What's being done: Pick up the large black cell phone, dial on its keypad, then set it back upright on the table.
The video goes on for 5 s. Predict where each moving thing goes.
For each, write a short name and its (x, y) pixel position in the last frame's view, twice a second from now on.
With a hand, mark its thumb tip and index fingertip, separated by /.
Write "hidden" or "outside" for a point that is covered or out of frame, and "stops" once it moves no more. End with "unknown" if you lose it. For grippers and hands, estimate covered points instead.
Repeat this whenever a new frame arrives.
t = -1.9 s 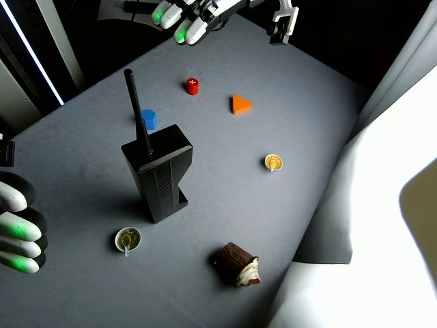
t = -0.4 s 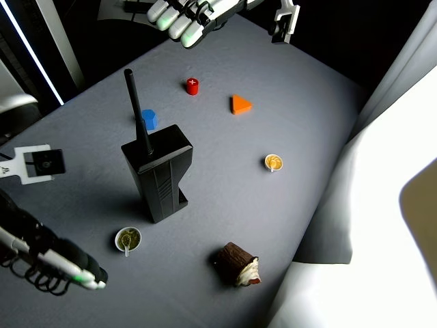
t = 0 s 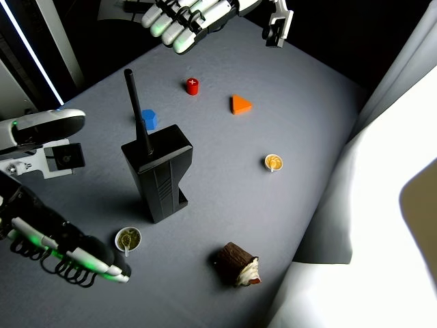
large black cell phone: (158, 168) (158, 168) (158, 168) (158, 168) (159, 166) (160, 164) (153, 164) (134, 149) (126, 151) (120, 115) (115, 97)
left robot hand: (82, 119)/(119, 265) (108, 115)/(150, 240) (130, 121)/(167, 230) (142, 124)/(181, 219) (149, 127)/(187, 190) (151, 130)/(188, 159) (139, 134)/(183, 158) (102, 125)/(168, 132) (93, 126)/(162, 134) (73, 92)/(160, 86) (64, 75)/(153, 60)
right robot hand: (167, 0)/(145, 24) (178, 0)/(160, 34) (194, 5)/(186, 46) (193, 7)/(187, 50) (195, 8)/(189, 51) (197, 8)/(191, 50) (199, 9)/(191, 49) (208, 15)/(193, 52) (224, 24)/(198, 61) (234, 40)/(202, 77) (232, 53)/(200, 91)

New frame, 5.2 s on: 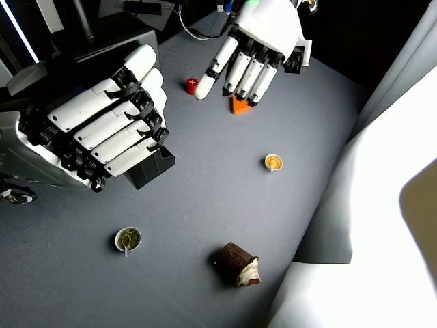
large black cell phone: (113, 90) (113, 88) (112, 85) (113, 88) (113, 88) (111, 91) (110, 92) (118, 104) (134, 136) (143, 145) (147, 150)
left robot hand: (60, 68)/(150, 50) (59, 66)/(151, 46) (58, 63)/(150, 43) (57, 65)/(151, 45) (57, 65)/(151, 45) (56, 67)/(150, 48) (55, 67)/(150, 48) (65, 79)/(156, 67) (87, 110)/(169, 115) (104, 120)/(177, 127) (116, 127)/(183, 134)
right robot hand: (231, 58)/(199, 96) (211, 59)/(175, 94) (188, 58)/(149, 83) (214, 67)/(181, 101) (231, 75)/(200, 116) (212, 76)/(180, 115) (195, 67)/(160, 99) (208, 52)/(171, 80) (209, 39)/(172, 66) (205, 34)/(182, 76) (199, 30)/(199, 93)

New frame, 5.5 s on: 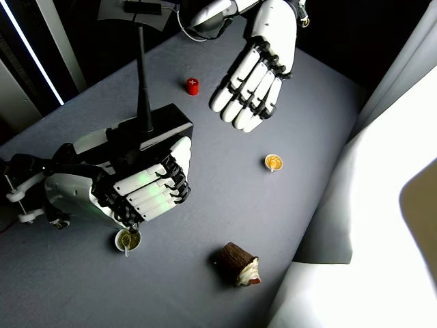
large black cell phone: (152, 155) (152, 163) (151, 164) (150, 165) (150, 165) (150, 165) (150, 165) (150, 166) (153, 168) (152, 168) (150, 165)
left robot hand: (126, 133)/(188, 140) (131, 134)/(185, 150) (131, 136)/(184, 151) (130, 136)/(183, 151) (130, 136)/(183, 151) (130, 136)/(183, 151) (130, 136)/(181, 152) (133, 136)/(183, 157) (137, 135)/(190, 173) (110, 123)/(183, 194) (57, 103)/(168, 212)
right robot hand: (194, 26)/(214, 108) (210, 32)/(221, 113) (210, 42)/(214, 114) (204, 48)/(207, 113) (195, 44)/(198, 108) (183, 38)/(188, 104) (173, 31)/(178, 101) (173, 30)/(179, 100) stops

